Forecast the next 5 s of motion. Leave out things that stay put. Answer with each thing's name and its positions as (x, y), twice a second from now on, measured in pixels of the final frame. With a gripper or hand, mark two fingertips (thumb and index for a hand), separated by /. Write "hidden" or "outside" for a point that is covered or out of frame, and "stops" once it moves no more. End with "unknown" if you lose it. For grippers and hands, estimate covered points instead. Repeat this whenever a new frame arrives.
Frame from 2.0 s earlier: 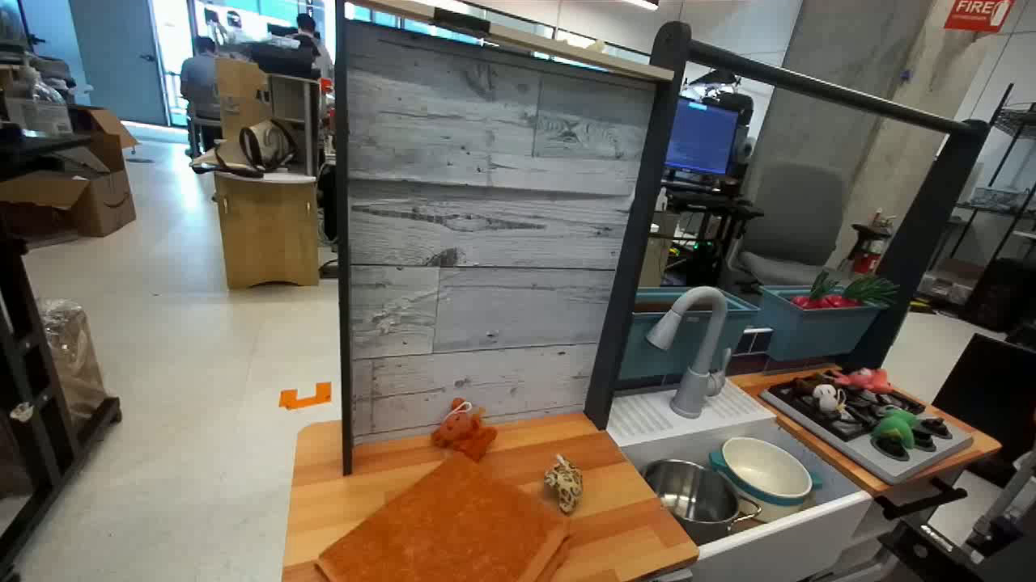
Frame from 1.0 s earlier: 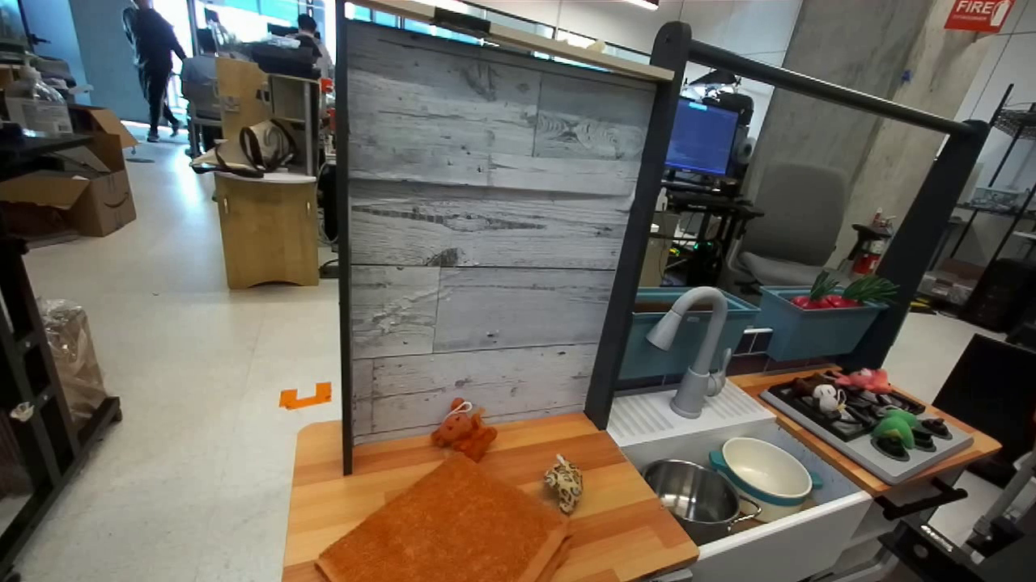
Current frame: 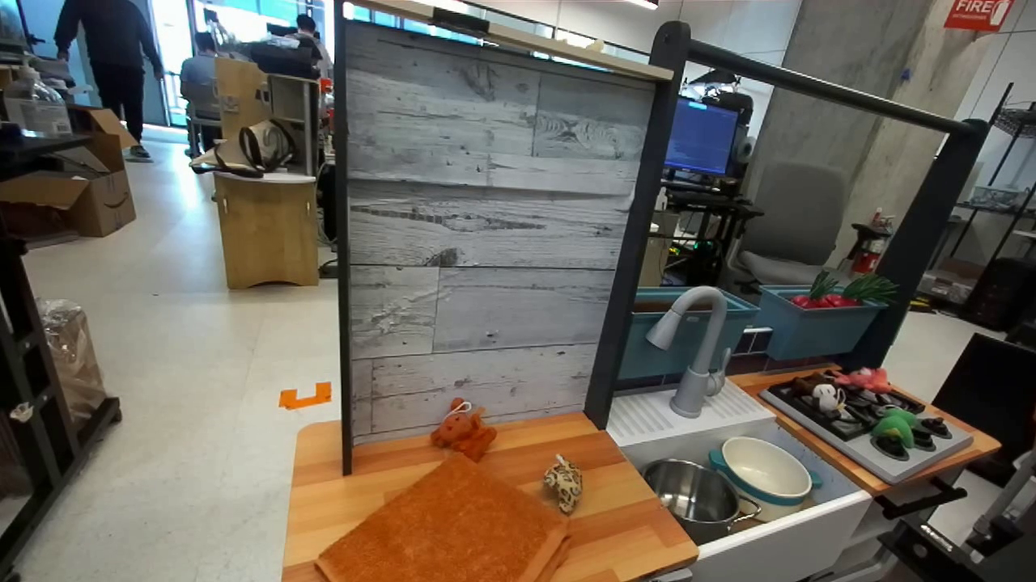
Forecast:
orange plush toy: (463, 430) (463, 430) (463, 430) (463, 430) (463, 430) (463, 430) (463, 430) (463, 430) (469, 430) (526, 418) (627, 410)
gripper: outside (922, 51)/outside (861, 66)/(842, 10) (715, 208)/(668, 186) (631, 339)/(573, 342) (622, 349)/(563, 352) (549, 405)/(488, 410) (494, 428)/(448, 433) (477, 420)/(466, 421) (524, 403)/(520, 403) (634, 398)/(629, 397)

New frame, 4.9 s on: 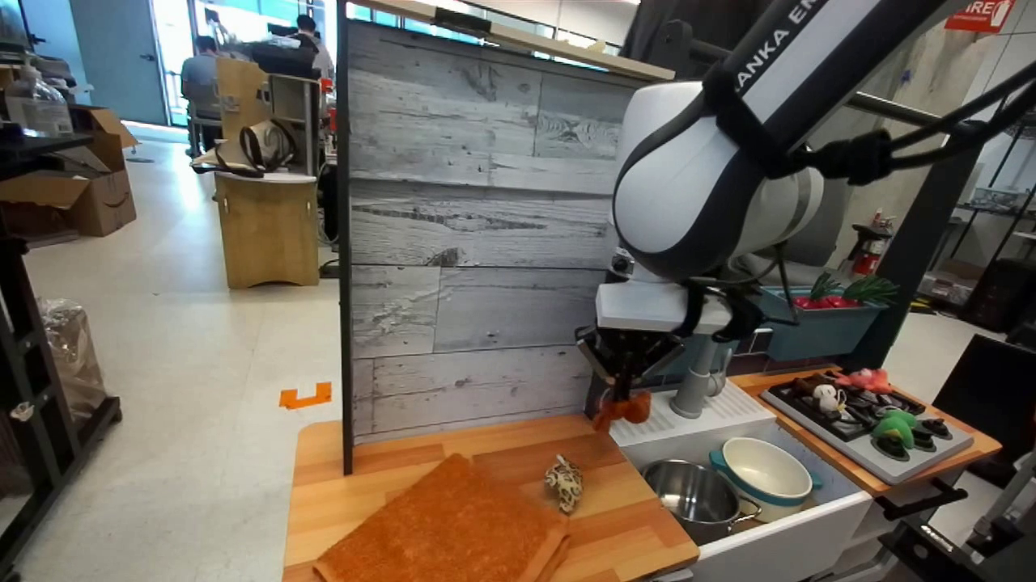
orange plush toy: (622, 407) (665, 429) (688, 452) (680, 479) (672, 506) stops
spotted leopard plush toy: (563, 483) (563, 483) (563, 483) (563, 483) (563, 483) (565, 482) (578, 476) (663, 448) (737, 425) (745, 433) (741, 443)
gripper: (621, 396)/(616, 396) (686, 415)/(681, 415) (697, 428)/(672, 426) (697, 435)/(632, 436) (648, 441)/(578, 449) (599, 476)/(542, 485) (577, 483)/(556, 485) (665, 458)/(655, 456) (736, 429)/(727, 425) (757, 432)/(749, 428) (751, 452)/(729, 440)

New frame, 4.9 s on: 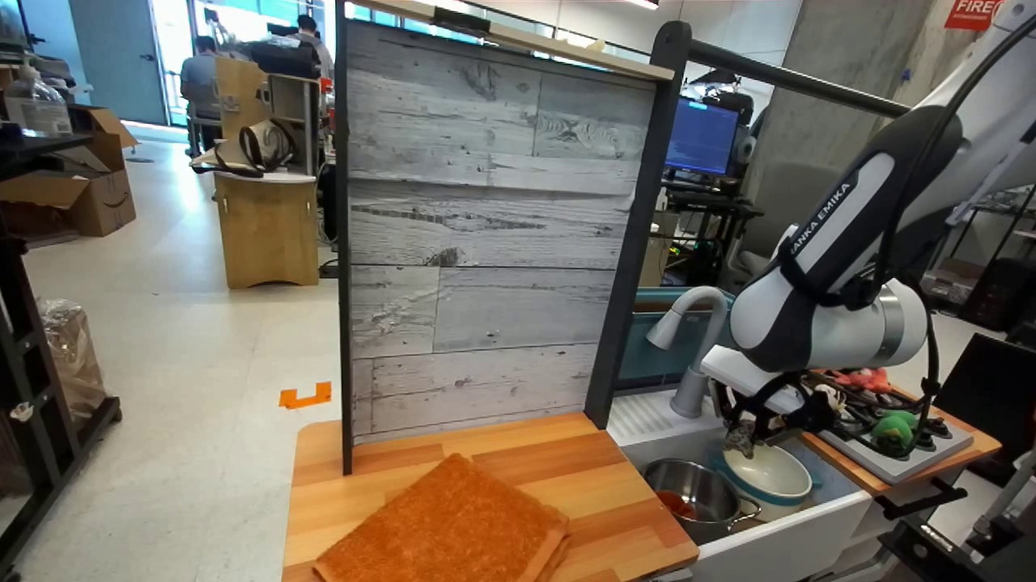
spotted leopard plush toy: (740, 440) (750, 463) (756, 477) stops
gripper: (749, 451)/(732, 442) (783, 454)/(744, 432) (844, 401)/(796, 364) (841, 406)/(798, 373) (803, 410)/(787, 399) (811, 411)/(792, 398) (851, 380)/(805, 350) (835, 391)/(787, 362) (808, 400)/(779, 383) (807, 401)/(784, 388) (825, 411)/(783, 387)

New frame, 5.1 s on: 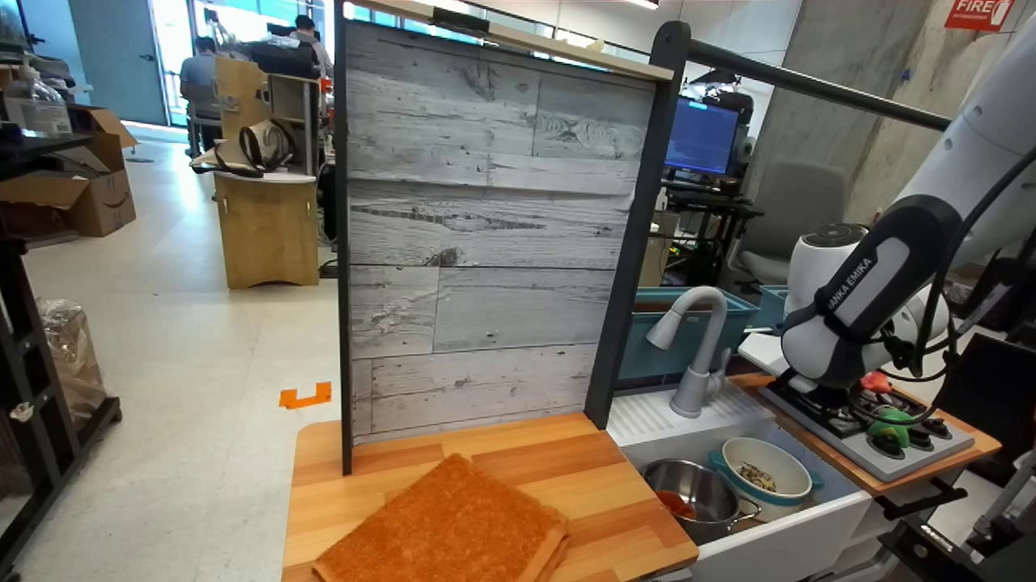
human hand: outside outside outside outside outside outside outside (892, 380)/(876, 398) (883, 379)/(867, 397) (873, 378)/(855, 396) (868, 380)/(850, 398)
gripper: (826, 412)/(783, 387) (826, 413)/(783, 387) (806, 414)/(784, 402) (808, 411)/(779, 397) (802, 405)/(785, 396) (820, 409)/(780, 387) (824, 410)/(780, 388) (829, 406)/(783, 390) (829, 407)/(782, 390) (831, 407)/(784, 391) (848, 402)/(801, 384)

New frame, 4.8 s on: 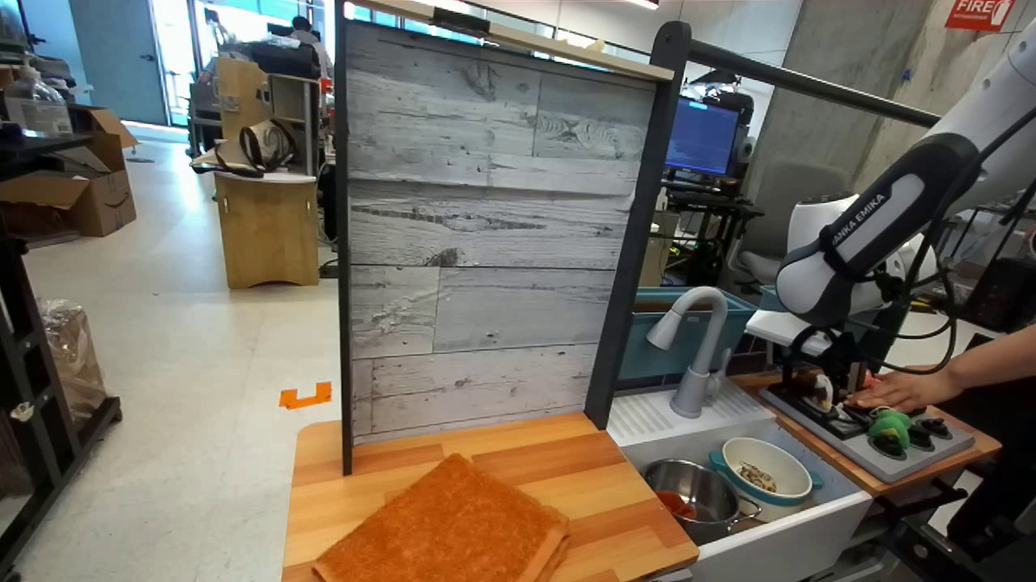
brown and white plush dog: (818, 388) (824, 388) (827, 388) (827, 388) (827, 388) (826, 391) (797, 415) (761, 445) (730, 470) (731, 465) (725, 470)
gripper: (838, 401)/(791, 384) (849, 404)/(801, 385) (838, 370)/(806, 354) (861, 383)/(808, 356) (853, 387)/(802, 363) (835, 392)/(813, 382) (826, 398)/(816, 394) (777, 442)/(766, 438) (730, 461)/(720, 458) (732, 457)/(720, 453) (748, 457)/(705, 440)

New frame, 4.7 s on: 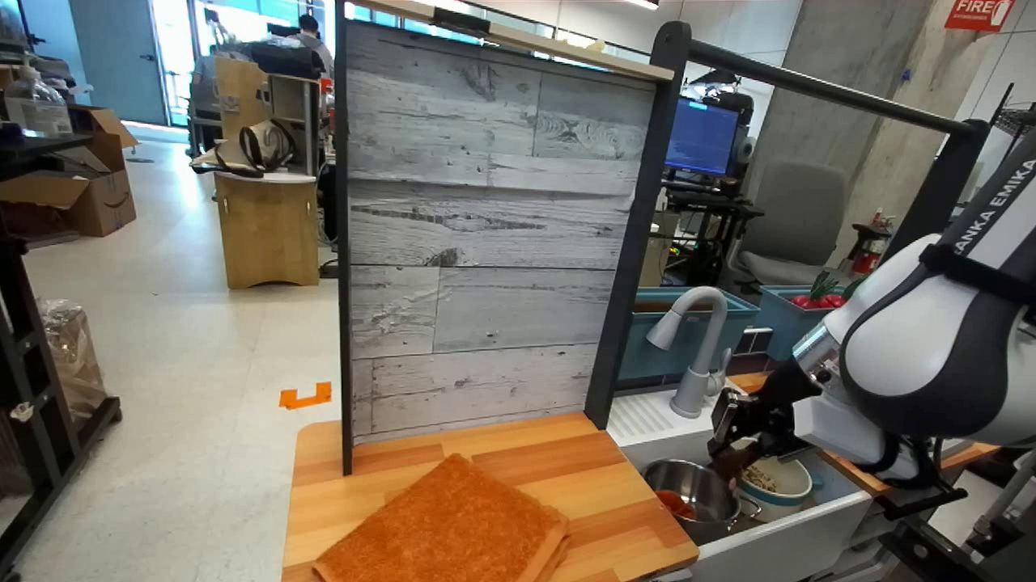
brown and white plush dog: (732, 462) (718, 476) (705, 489) stops
gripper: (739, 463)/(712, 452) (779, 437)/(722, 412) (873, 370)/(808, 344) (867, 397)/(800, 372) (948, 376)/(863, 348) (906, 402)/(829, 374) (920, 441)/(849, 408) (924, 422)/(857, 390) (949, 410)/(884, 376) (907, 428)/(872, 408) (897, 433)/(869, 416)

